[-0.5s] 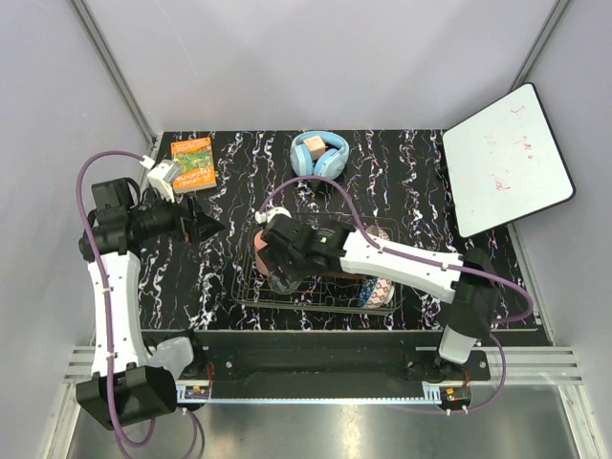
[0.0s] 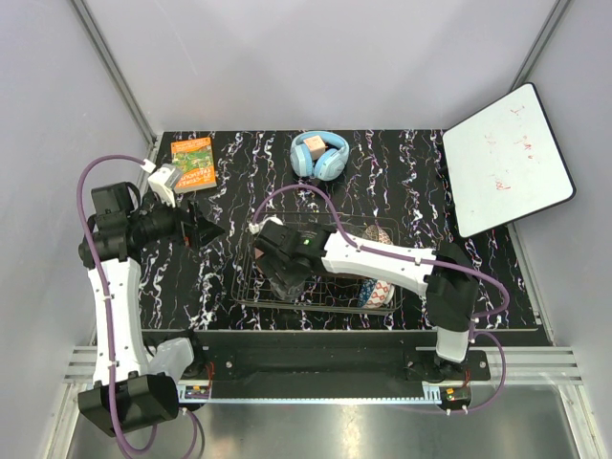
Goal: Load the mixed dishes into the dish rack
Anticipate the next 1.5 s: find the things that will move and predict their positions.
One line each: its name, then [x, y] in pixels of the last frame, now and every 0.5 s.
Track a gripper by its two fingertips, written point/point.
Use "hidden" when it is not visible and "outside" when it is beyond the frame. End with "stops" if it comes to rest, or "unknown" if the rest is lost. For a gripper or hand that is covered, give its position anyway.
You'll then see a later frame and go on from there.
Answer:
robot's right gripper: [284, 290]/[305, 274] [285, 294]/[305, 278] [281, 297]/[307, 275] [285, 280]/[314, 256]

